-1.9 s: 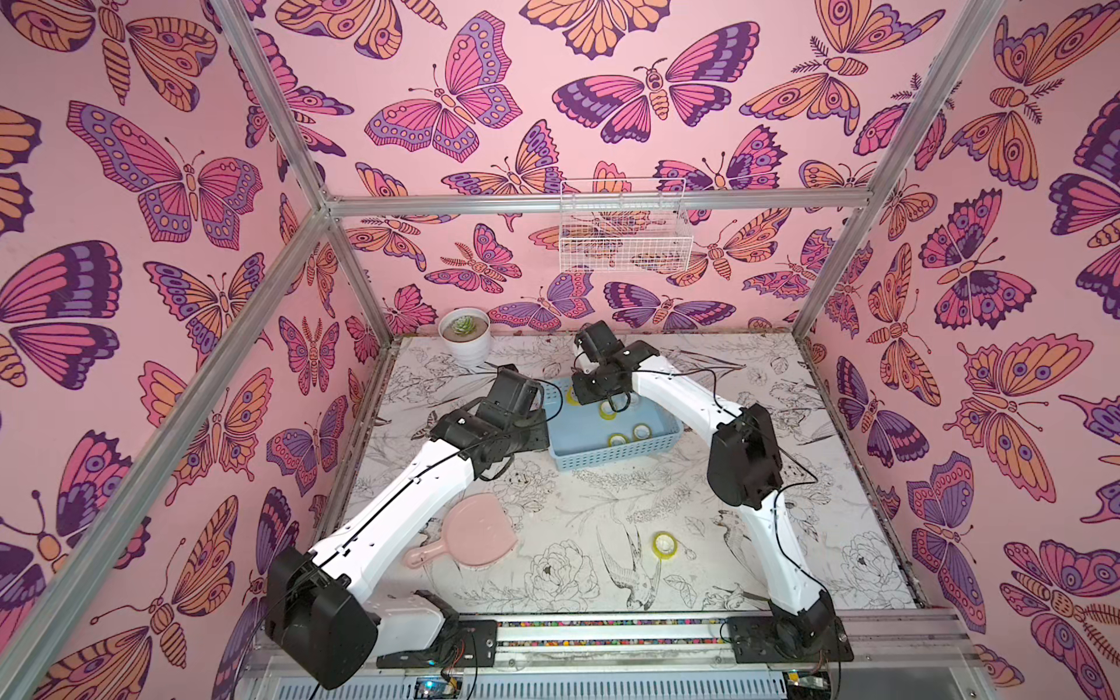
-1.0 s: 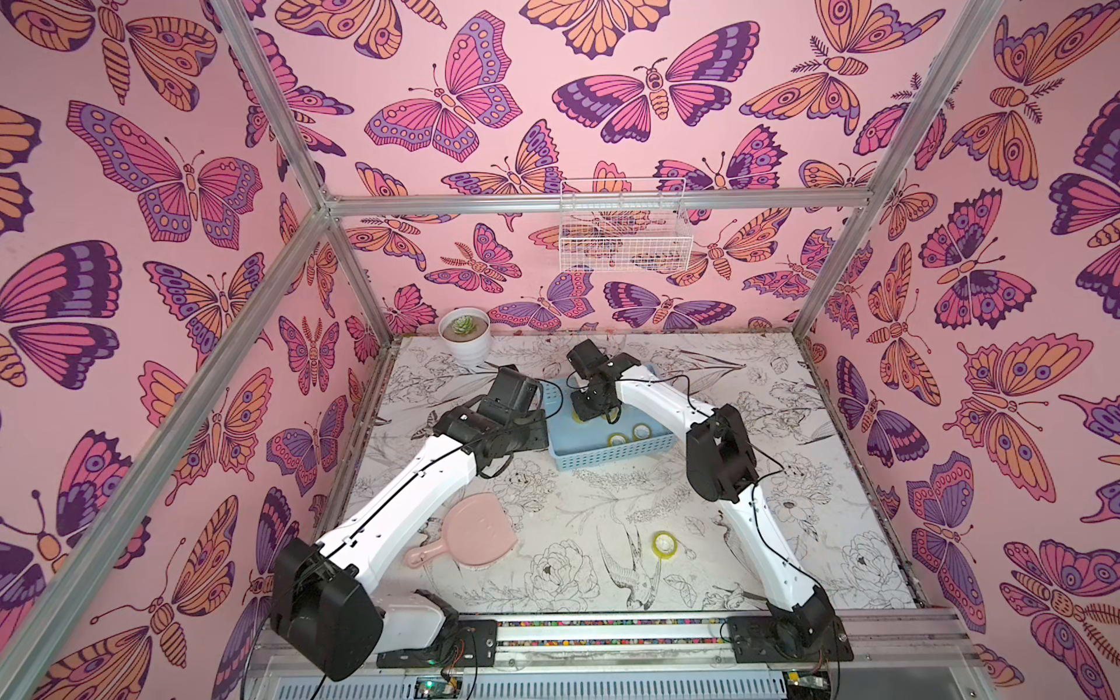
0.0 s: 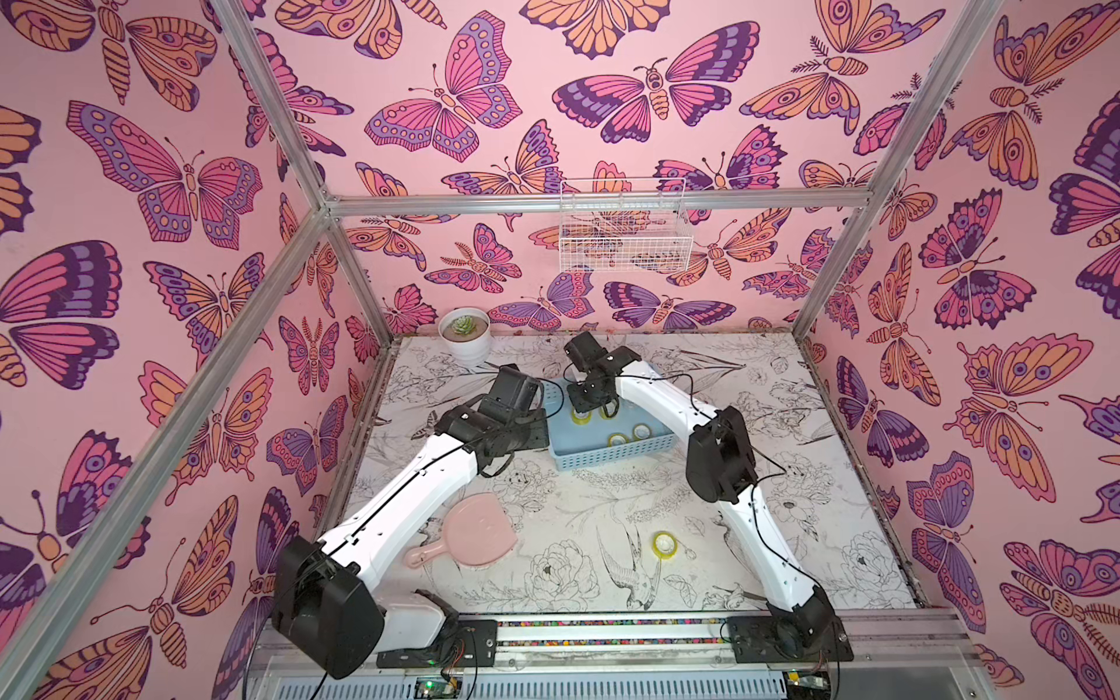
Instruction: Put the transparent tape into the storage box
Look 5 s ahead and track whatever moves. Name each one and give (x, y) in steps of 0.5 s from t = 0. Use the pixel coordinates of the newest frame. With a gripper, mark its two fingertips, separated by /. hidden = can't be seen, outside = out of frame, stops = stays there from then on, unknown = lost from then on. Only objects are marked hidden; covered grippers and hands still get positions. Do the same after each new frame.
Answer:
yellowish transparent tape roll: (663, 544) (663, 544) (663, 544) (663, 544) (663, 544) (664, 546) (665, 548) hidden (674, 520) (615, 479) (602, 476)
robot's left gripper: (516, 431)/(544, 427) (533, 428)/(562, 428) (585, 459)/(614, 468) (620, 497)/(646, 513) (637, 516)/(661, 533) (645, 532)/(668, 550) (651, 536)/(665, 546) (656, 538)/(662, 542) (659, 506)/(665, 509) (602, 439)/(618, 443) (587, 452)/(603, 455)
robot's right gripper: (578, 403)/(588, 400) (608, 393)/(627, 388) (663, 427)/(684, 425) (686, 441)/(707, 443) (691, 452)/(712, 455) (695, 456)/(716, 459) (697, 457)/(718, 460) (697, 458)/(718, 461) (695, 458)/(720, 461) (690, 458)/(720, 461) (680, 448)/(709, 450)

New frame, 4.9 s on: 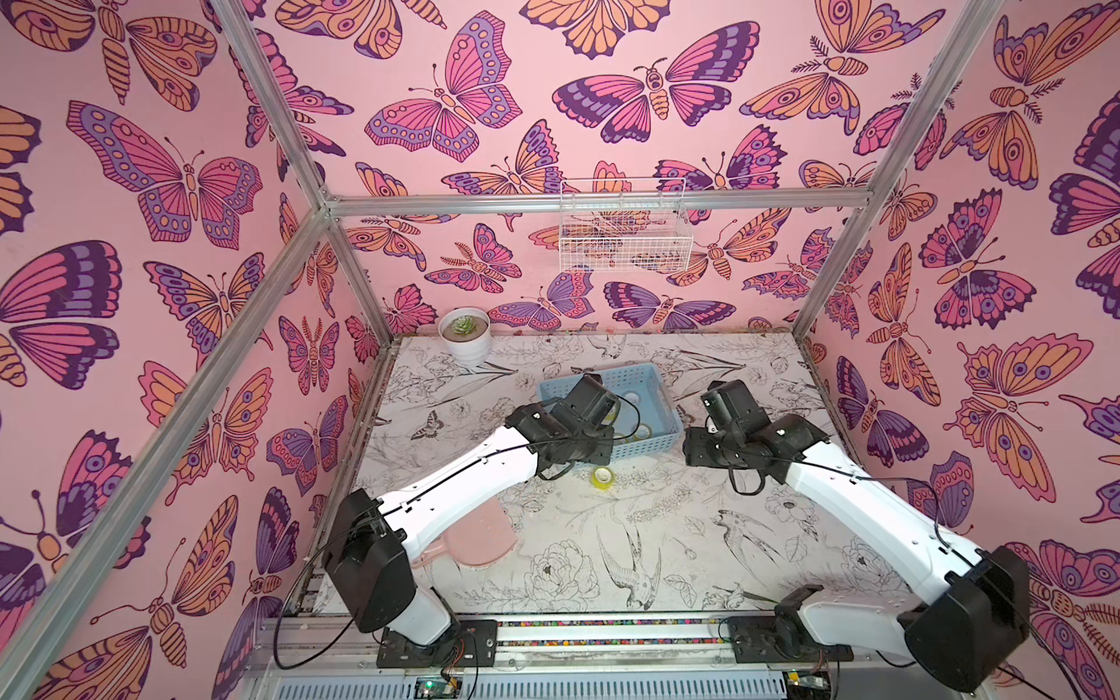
robot's left gripper: (590, 441)/(606, 444) (582, 490)/(601, 494) (581, 488)/(599, 490) (559, 474)/(578, 474) (527, 463)/(546, 460) (517, 472)/(537, 468) stops
robot's right gripper: (684, 449)/(713, 451) (670, 450)/(699, 452) (656, 453)/(683, 453) (616, 478)/(641, 472) (583, 493)/(605, 481) (579, 501)/(597, 482) (580, 501)/(593, 479) (585, 499)/(598, 477) (581, 503)/(592, 487) (582, 501)/(590, 491) (585, 501)/(588, 498)

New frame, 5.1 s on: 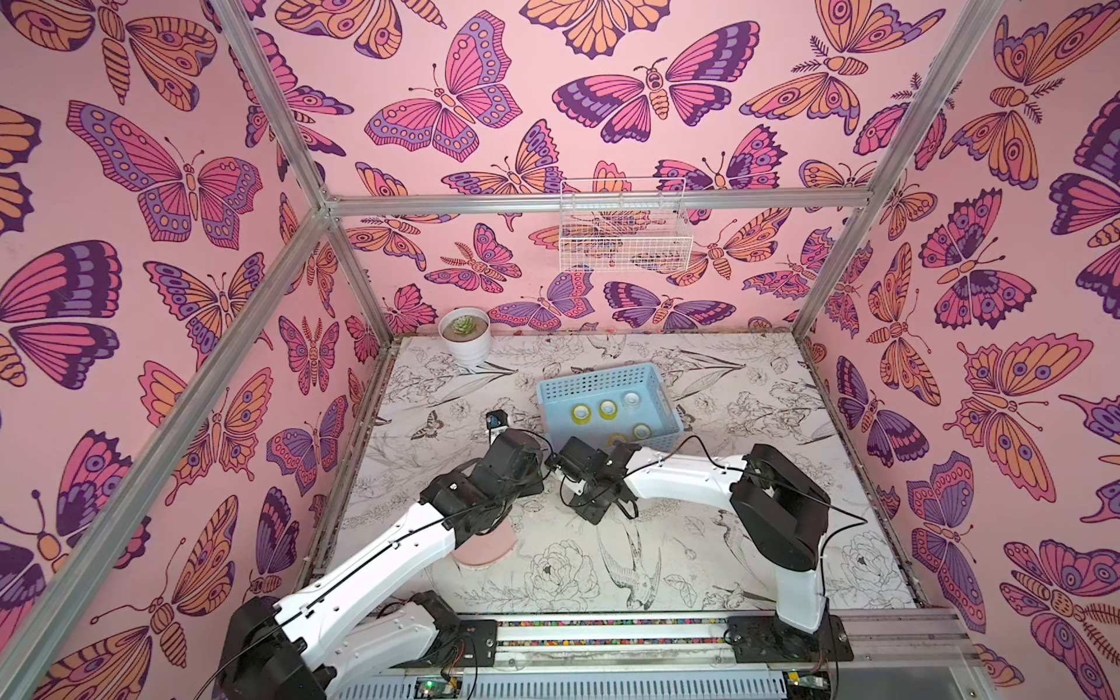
robot's left gripper: (515, 467)/(535, 463) (510, 465)/(530, 461) (515, 457)/(535, 453) (513, 454)/(533, 450) (516, 451)/(536, 447) (515, 451)/(536, 447) (517, 451)/(537, 448) (515, 450)/(539, 446) (498, 436)/(535, 430) (457, 425)/(508, 415) (411, 439)/(460, 424)
robot's right gripper: (586, 505)/(589, 501) (579, 476)/(582, 472) (580, 419)/(584, 416) (579, 436)/(583, 434) (578, 449)/(582, 447) (578, 451)/(582, 449) (571, 442)/(579, 437) (572, 432)/(588, 423) (608, 400)/(649, 385) (682, 404)/(731, 400) (726, 414)/(776, 419)

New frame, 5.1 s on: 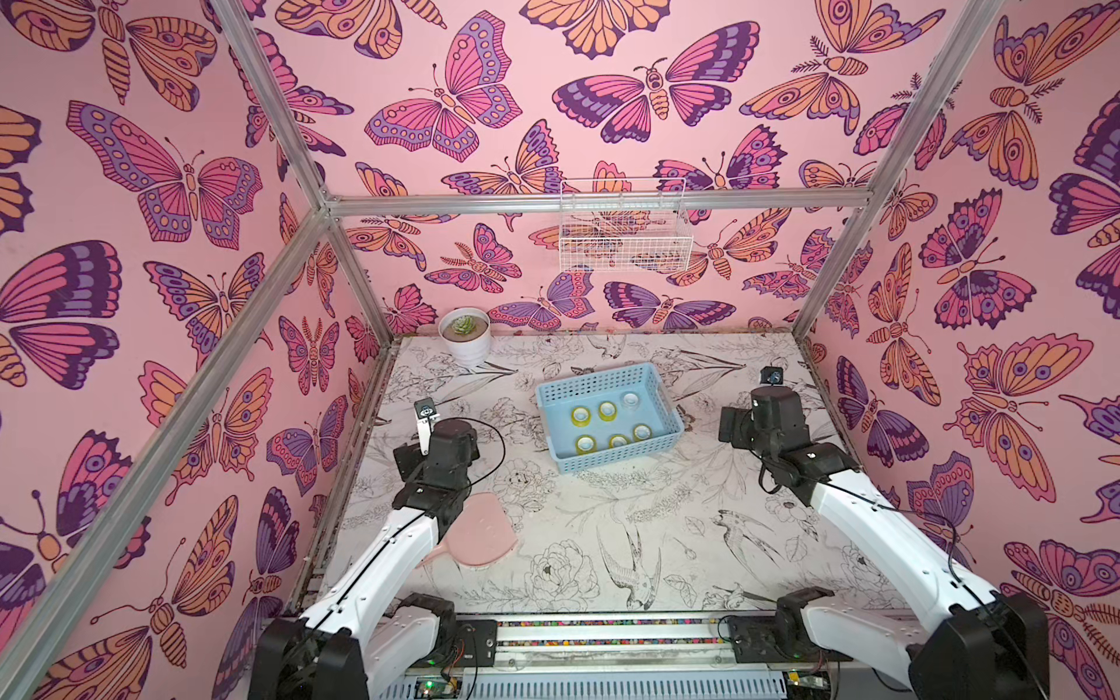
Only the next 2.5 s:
robot's right gripper: (727, 415)/(777, 420) (737, 422)/(784, 430) (759, 436)/(805, 447) (748, 429)/(792, 437) stops

